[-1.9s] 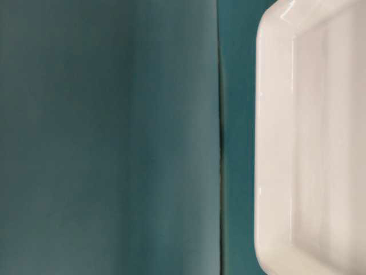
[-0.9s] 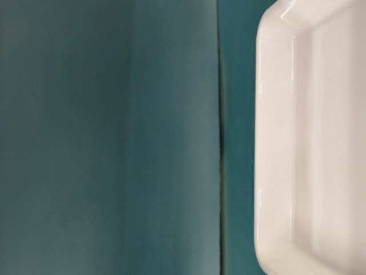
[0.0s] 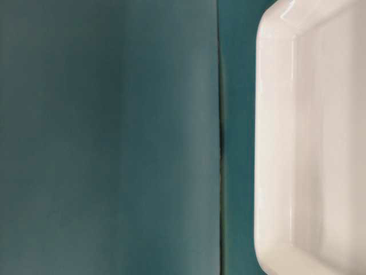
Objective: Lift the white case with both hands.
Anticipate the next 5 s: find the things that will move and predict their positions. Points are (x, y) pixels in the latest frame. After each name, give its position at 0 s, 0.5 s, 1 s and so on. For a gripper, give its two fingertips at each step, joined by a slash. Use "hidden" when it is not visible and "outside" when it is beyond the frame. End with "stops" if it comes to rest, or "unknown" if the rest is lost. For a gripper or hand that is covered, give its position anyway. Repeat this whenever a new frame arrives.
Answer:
white case: (315, 139) (315, 139) (315, 139) (315, 139) (315, 139) (315, 139) (289, 136) (246, 133) (162, 132) (64, 133) (17, 124)
left gripper: outside outside outside (277, 268)/(285, 274) (282, 272)/(285, 274) outside outside (208, 266)/(212, 272) (147, 265)/(152, 273) outside outside
right gripper: outside outside outside (266, 16)/(272, 12) (279, 13)/(284, 9) (302, 2)/(307, 1) outside outside outside outside outside

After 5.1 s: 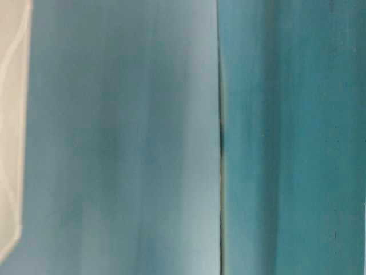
white case: (10, 123) hidden hidden hidden hidden (64, 141) (176, 136) (254, 136) (294, 137) (313, 137) (316, 137)

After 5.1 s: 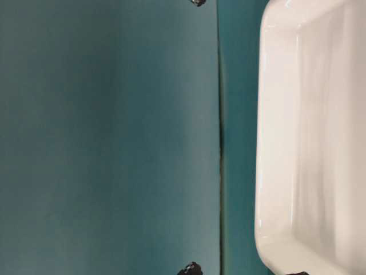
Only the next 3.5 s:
right gripper: outside (299, 17)/(305, 11) (250, 10)/(256, 6) (189, 1)/(194, 0) outside outside outside outside

